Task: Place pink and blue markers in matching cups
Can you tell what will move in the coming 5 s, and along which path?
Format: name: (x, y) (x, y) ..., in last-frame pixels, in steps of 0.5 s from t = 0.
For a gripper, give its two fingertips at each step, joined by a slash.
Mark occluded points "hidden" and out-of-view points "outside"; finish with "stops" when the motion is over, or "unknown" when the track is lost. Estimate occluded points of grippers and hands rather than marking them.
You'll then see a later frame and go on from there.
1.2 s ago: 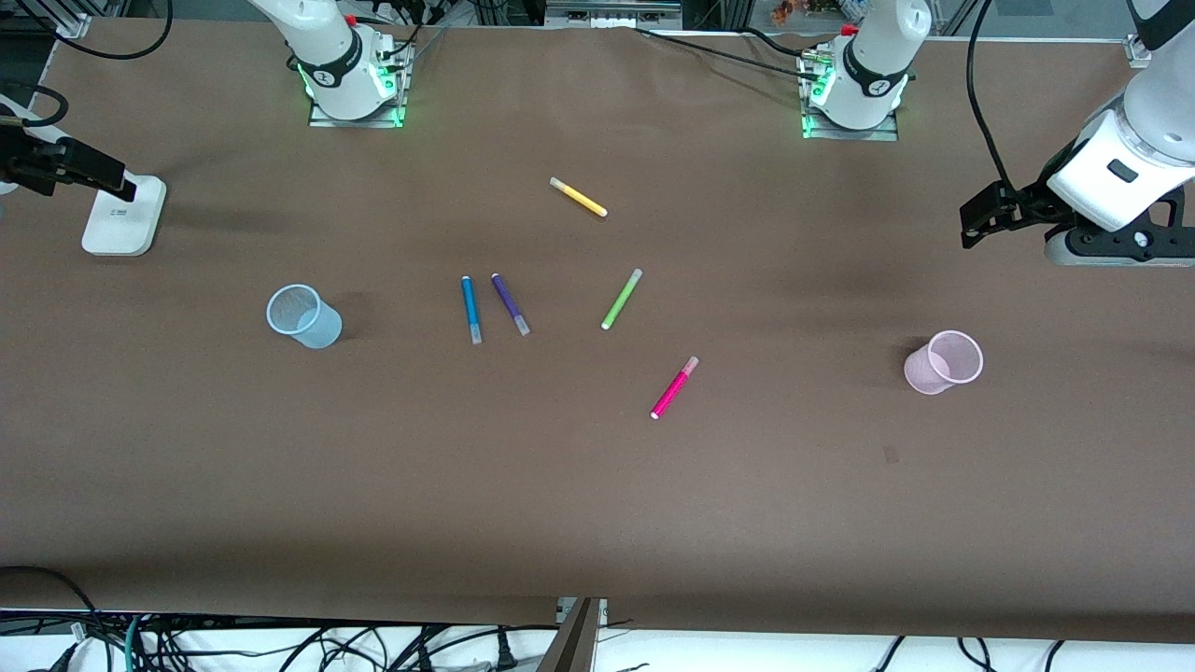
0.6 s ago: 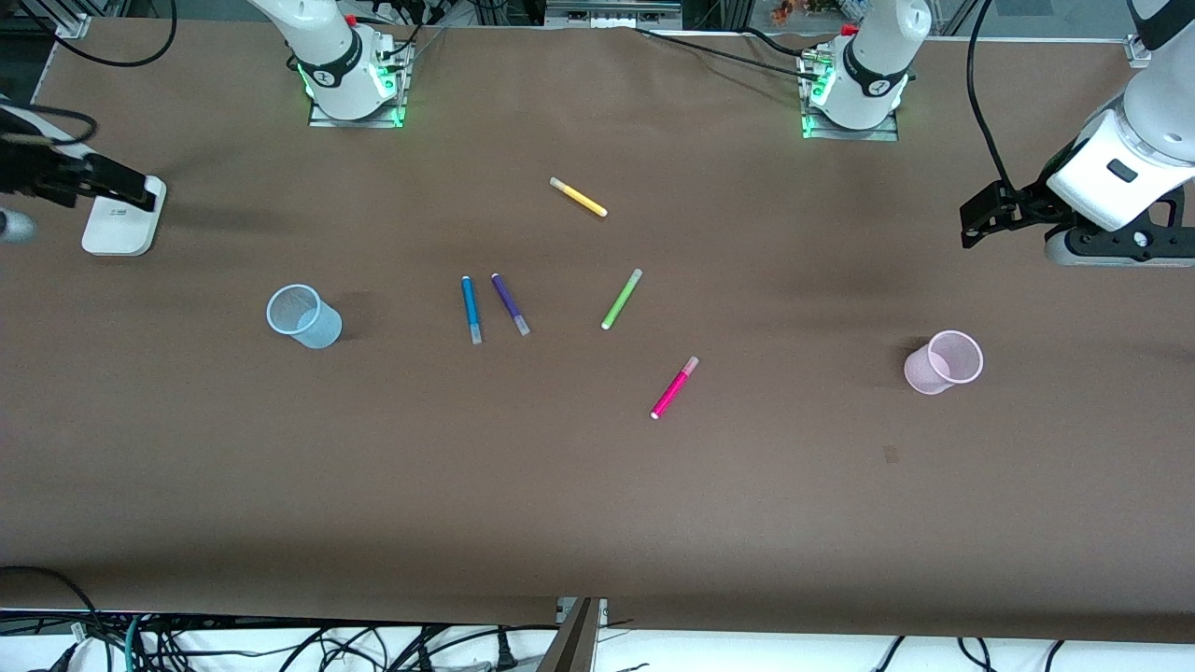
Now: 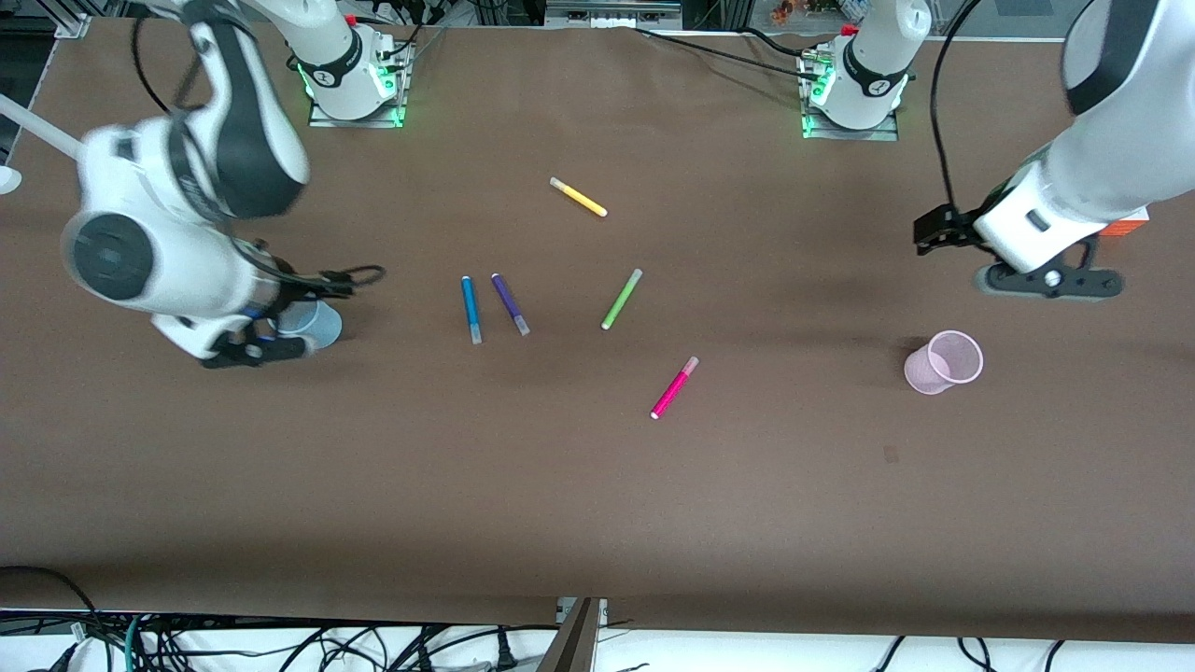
blue marker: (470, 310) (470, 310) (470, 310) (470, 310) (470, 310) (405, 306) (349, 312) (311, 314) stops
pink marker: (674, 388) (674, 388) (674, 388) (674, 388) (674, 388) (674, 388) (710, 380) (739, 373) hidden hidden hidden
robot's left gripper: (923, 247)/(995, 251) (826, 305)/(888, 317) (715, 354)/(767, 374) (676, 361)/(722, 382) (660, 357)/(701, 378) (675, 366)/(691, 376) (695, 363)/(704, 367) (822, 327)/(832, 331) (938, 292)/(949, 296) (1000, 302)/(1010, 308) (992, 317)/(1002, 323)
robot's right gripper: (279, 299)/(340, 292) (395, 340)/(448, 331) (434, 343)/(483, 335) (452, 341)/(484, 335) (467, 339)/(476, 337) (422, 343)/(430, 339) (347, 327)/(353, 319) (322, 317)/(323, 307) (314, 313)/(314, 303) (307, 311)/(306, 297) (276, 339)/(282, 287)

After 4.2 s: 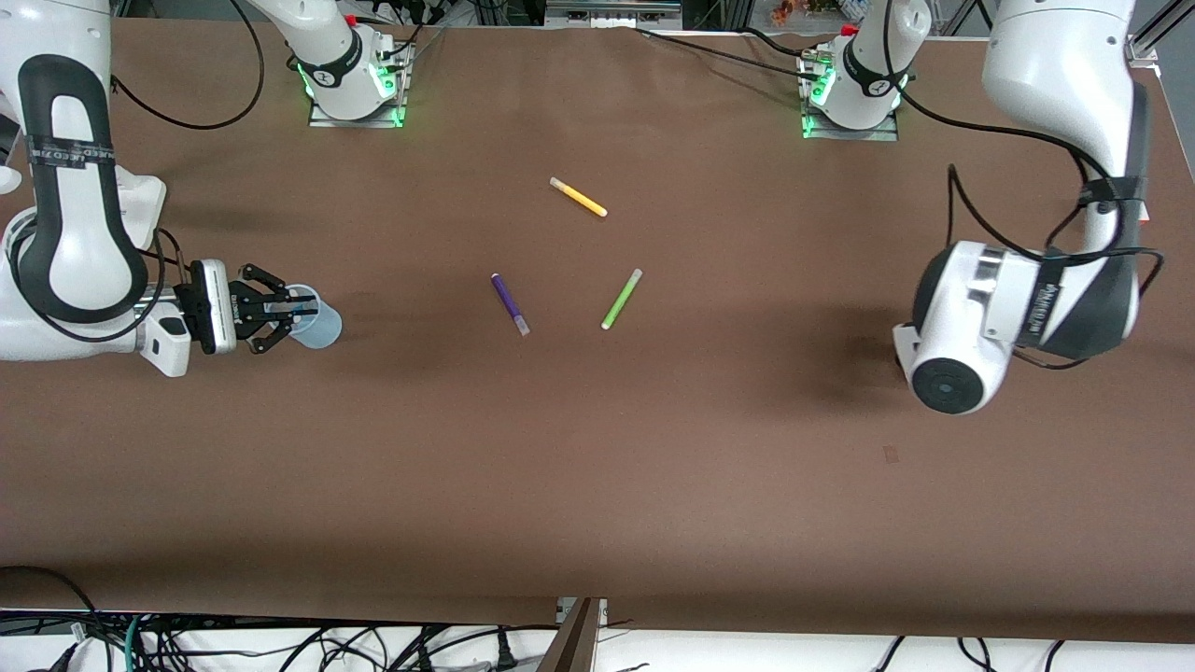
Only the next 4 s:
robot's left gripper: (985, 293)/(996, 299) (990, 314)/(1000, 321) (991, 317)/(1002, 324) (971, 311)/(1012, 335) (959, 299)/(1019, 326) (991, 268)/(1062, 293) (995, 231)/(1071, 250) (970, 224)/(1044, 228) unknown
robot's right gripper: (315, 310)/(313, 300) (301, 323)/(298, 289) (241, 339)/(262, 292) (225, 314)/(275, 294) (152, 252)/(223, 245) (67, 196)/(149, 195) (75, 183)/(150, 189) (75, 185)/(150, 192) unknown

